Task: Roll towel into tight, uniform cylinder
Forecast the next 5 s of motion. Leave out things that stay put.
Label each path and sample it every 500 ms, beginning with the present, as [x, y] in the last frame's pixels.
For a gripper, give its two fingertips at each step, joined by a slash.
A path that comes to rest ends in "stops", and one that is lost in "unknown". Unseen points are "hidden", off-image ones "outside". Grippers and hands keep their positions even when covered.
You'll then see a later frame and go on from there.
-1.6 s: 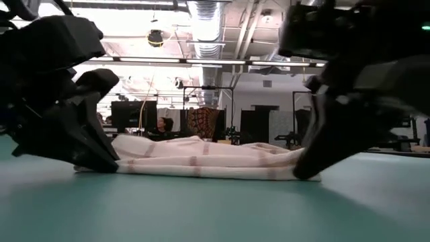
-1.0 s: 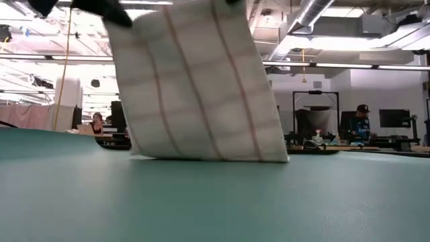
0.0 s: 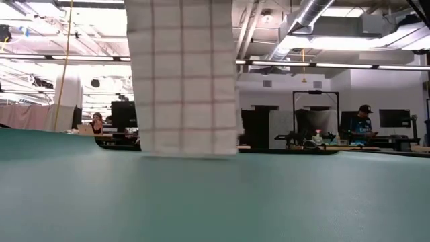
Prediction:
white towel with red checks: [184, 71] [188, 85] [191, 99] [195, 113] [176, 128] [156, 141] [156, 144] [169, 110] [158, 123] [164, 125] [175, 150]
left gripper: outside outside outside [140, 93]/[143, 90] [103, 111]/[107, 107] [63, 138]/[69, 131] [60, 137]/[67, 130] [91, 82]/[98, 73] [75, 89]/[83, 80] [76, 102]/[84, 94] [98, 123]/[104, 117]
right gripper: outside outside outside [213, 61]/[216, 56] [217, 100]/[217, 95] [222, 132]/[220, 124] [232, 138]/[230, 130] [200, 41]/[198, 33] [180, 68]/[177, 61] [206, 78]/[203, 71] [251, 144]/[246, 138]

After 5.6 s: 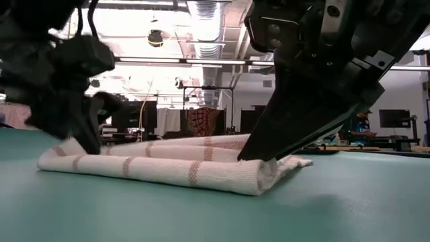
white towel with red checks: [176, 163] [175, 164] [175, 163] [175, 163] [177, 162] [181, 163] [184, 163] [192, 165] [192, 162] [183, 165] [182, 166]
left gripper: [95, 157]/[101, 151] [86, 157]/[94, 154] [84, 128]/[91, 125] [78, 141]/[85, 137] [78, 158]/[85, 152] [79, 161]/[87, 154] [81, 163]/[89, 157] stops
right gripper: [243, 165]/[239, 159] [244, 166]/[240, 159] [245, 166]/[241, 159] [245, 166]/[241, 159] [244, 165]/[240, 158] [241, 161]/[239, 155] [239, 158]/[237, 153] [269, 165]/[265, 159] [243, 101]/[238, 94] [257, 153]/[253, 148] [260, 145]/[256, 139]

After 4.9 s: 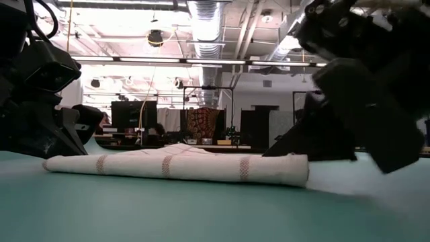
white towel with red checks: [181, 166] [187, 164] [187, 164] [181, 165] [180, 163] [181, 162] [183, 162] [199, 150] [192, 149] [187, 150] [187, 150]
left gripper: [81, 164]/[89, 158] [81, 164]/[89, 158] [81, 164]/[89, 158] [81, 164]/[89, 158] [80, 163]/[89, 157] [83, 162]/[91, 156] [89, 161]/[97, 154] [92, 159]/[101, 151] [85, 163]/[93, 155] [81, 165]/[88, 158] [78, 167]/[85, 161]
right gripper: [264, 161]/[261, 157] [245, 80]/[238, 69] [254, 137]/[252, 128] [252, 170]/[247, 160] [254, 179]/[248, 169] [256, 176]/[251, 167] [257, 177]/[252, 168] [269, 149]/[264, 142] [268, 146]/[265, 138] [267, 147]/[265, 141] [263, 150]/[262, 143]

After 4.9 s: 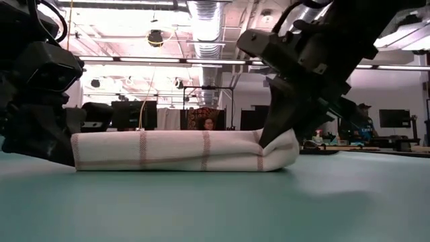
white towel with red checks: [185, 151] [193, 147] [195, 145] [200, 148] [205, 154] [211, 146] [213, 147] [212, 149] [204, 157] [204, 156] [208, 154]
left gripper: [79, 167]/[86, 160] [77, 170]/[82, 164] [103, 144]/[109, 139] [125, 143]/[132, 138] [135, 157]/[141, 153] [134, 158]/[140, 154] [133, 158]/[139, 154] [133, 158]/[139, 154] [124, 159]/[131, 155] [141, 123]/[148, 119] [153, 150]/[160, 147]
right gripper: [263, 149]/[261, 142] [266, 156]/[265, 149] [267, 158]/[266, 151] [268, 159]/[266, 151] [268, 159]/[266, 151] [269, 126]/[266, 121] [277, 93]/[269, 88] [276, 126]/[270, 121] [273, 151]/[268, 147] [273, 152]/[269, 147] [275, 120]/[272, 115]

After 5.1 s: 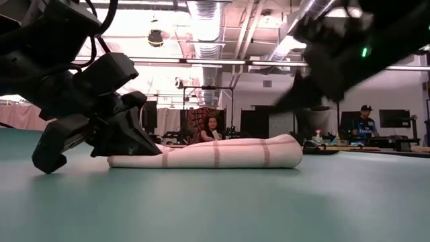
white towel with red checks: [208, 154] [206, 154] [204, 155] [202, 156] [207, 156] [214, 156] [222, 155] [213, 153] [200, 150] [187, 147] [184, 146]
left gripper: [155, 156]/[163, 153] [154, 156]/[161, 153] [154, 156]/[161, 153] [153, 156]/[161, 153] [152, 156]/[160, 153] [151, 156]/[159, 152] [149, 155]/[157, 151] [136, 155]/[144, 150] [120, 155]/[128, 150] [99, 153]/[107, 147] [99, 134]/[108, 129]
right gripper: [275, 114]/[272, 109] [265, 138]/[258, 129] [262, 154]/[256, 145] [265, 165]/[262, 157] [275, 165]/[271, 159] [286, 163]/[282, 157] [297, 162]/[293, 156] [287, 159]/[284, 153] [273, 157]/[270, 150] [260, 155]/[257, 149] [258, 156]/[256, 149]

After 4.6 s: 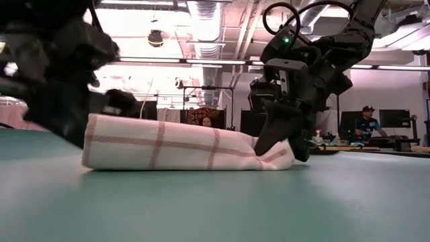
white towel with red checks: [184, 146] [184, 146] [184, 145] [185, 145] [187, 147] [188, 149] [192, 152] [194, 151] stops
left gripper: [93, 151]/[101, 146] [101, 130]/[109, 125] [108, 109]/[117, 104] [120, 109]/[126, 105] [120, 136]/[126, 132] [113, 138]/[121, 134] [106, 155]/[117, 149] stops
right gripper: [258, 155]/[255, 149] [258, 156]/[256, 149] [259, 156]/[256, 149] [259, 156]/[256, 149] [258, 156]/[255, 149] [258, 156]/[255, 149] [256, 154]/[254, 148] [255, 149]/[253, 143] [248, 138]/[245, 133] [242, 128]/[239, 123] [242, 121]/[239, 114]

